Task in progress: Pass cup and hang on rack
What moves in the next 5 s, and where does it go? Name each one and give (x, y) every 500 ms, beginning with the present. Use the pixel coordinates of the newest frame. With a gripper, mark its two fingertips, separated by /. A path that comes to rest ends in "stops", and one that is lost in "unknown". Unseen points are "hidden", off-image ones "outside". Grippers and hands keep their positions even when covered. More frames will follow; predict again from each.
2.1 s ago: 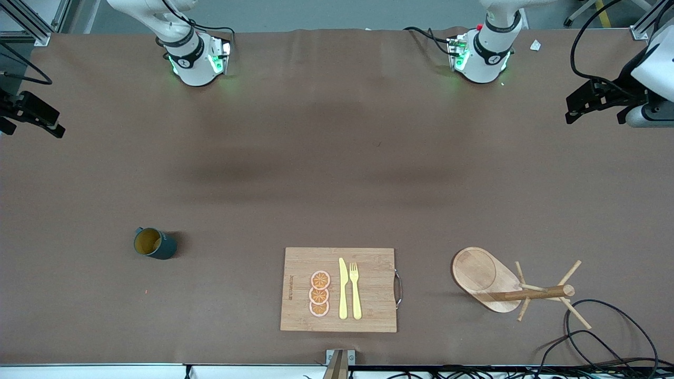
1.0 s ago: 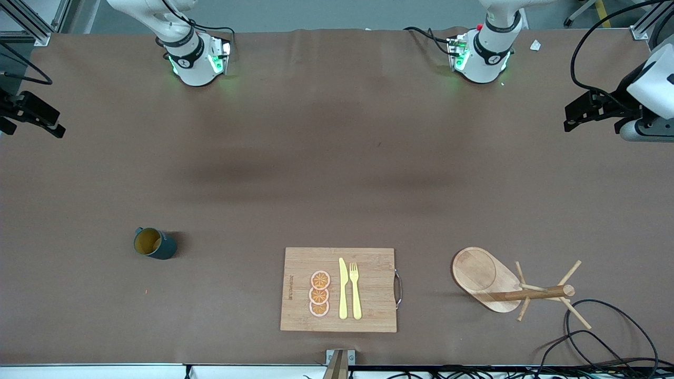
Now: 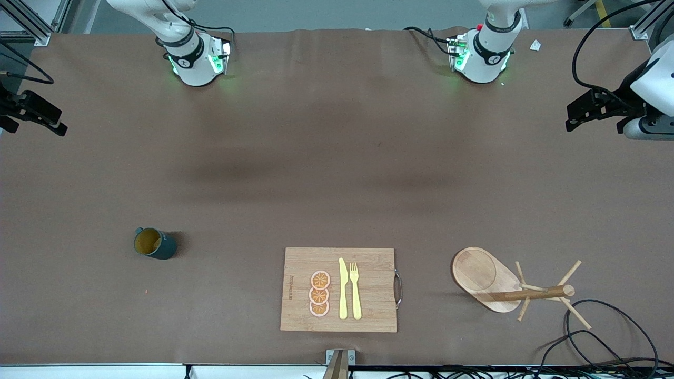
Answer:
dark teal cup: (155, 243) (155, 243) (155, 243) (155, 243) (155, 243) (160, 243) (180, 244) (233, 231) (316, 206) (357, 195) (362, 191)
robot's right gripper: (18, 129)/(63, 132) (34, 140)/(77, 143) (84, 188)/(120, 190) (131, 230)/(162, 232) (147, 239)/(170, 241) (158, 240)/(162, 240) (165, 245)/(167, 245) (237, 229)/(238, 229) (327, 195)/(329, 195) (364, 187)/(366, 187) (366, 184)/(373, 184)

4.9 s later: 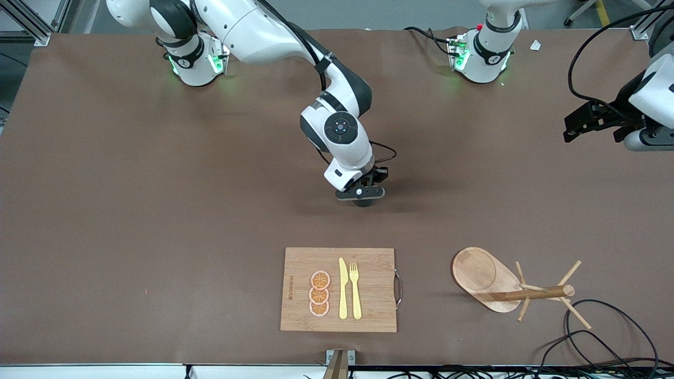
robot's left gripper: (567, 139)/(614, 138) (518, 144)/(560, 134) (470, 147)/(508, 130) (412, 141)/(445, 120) (370, 149)/(394, 126) (339, 159)/(359, 138) (333, 172)/(351, 151) (334, 181)/(349, 162) (338, 188)/(350, 170) (342, 190)/(353, 174) (345, 190)/(353, 178)
robot's right gripper: (367, 184)/(373, 184) (349, 198)/(375, 197) (252, 245)/(283, 249) (140, 257)/(171, 264) (59, 246)/(94, 249) (11, 190)/(55, 193) (18, 154)/(62, 155) (20, 154)/(65, 154) (0, 141)/(46, 143) (4, 139)/(50, 141) (12, 137)/(58, 138)

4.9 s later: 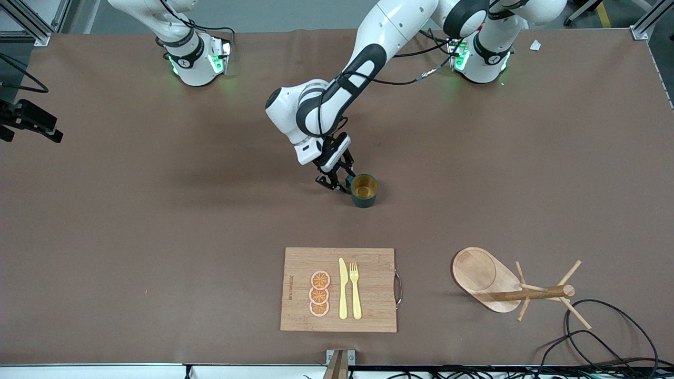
dark teal cup: (362, 191) (362, 191) (363, 191) (367, 198) (388, 211) (402, 218) (420, 214) (454, 229) (462, 234) (471, 240) (495, 252)
robot's left gripper: (344, 190)/(354, 177) (346, 189)/(353, 180) (348, 187)/(351, 182) (350, 193)/(354, 187) (369, 206)/(372, 200) (380, 210)/(382, 203) (402, 206)/(403, 198) (444, 222)/(443, 213) (460, 230)/(459, 220) (473, 235)/(470, 225) (505, 251)/(501, 241)

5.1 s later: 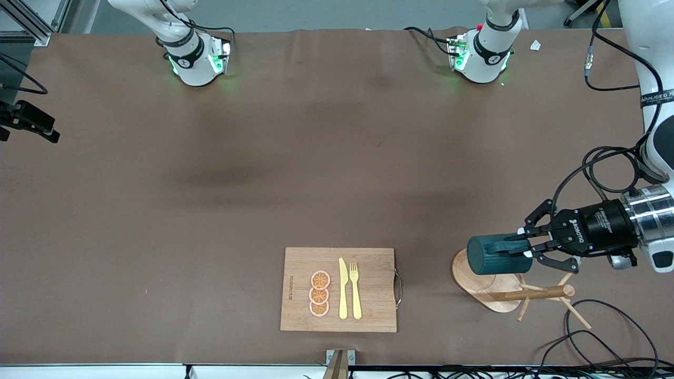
dark teal cup: (499, 254) (498, 266) (508, 275) (509, 279) (512, 283) (518, 285) stops
robot's left gripper: (508, 253)/(505, 243) (509, 262)/(506, 252) (518, 270)/(515, 261) (521, 274)/(518, 265) (523, 278)/(520, 269) (529, 280)/(526, 272) (532, 281)/(528, 273) (535, 282)/(531, 274) (539, 288)/(530, 269) (551, 292)/(537, 258) (528, 266)/(535, 238)

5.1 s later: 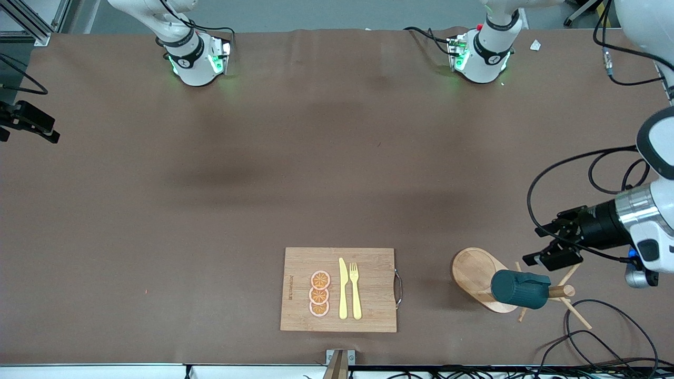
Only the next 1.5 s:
robot's left gripper: (526, 261)/(537, 234) (536, 215)/(567, 199) (559, 173)/(601, 167) (570, 125)/(614, 120)

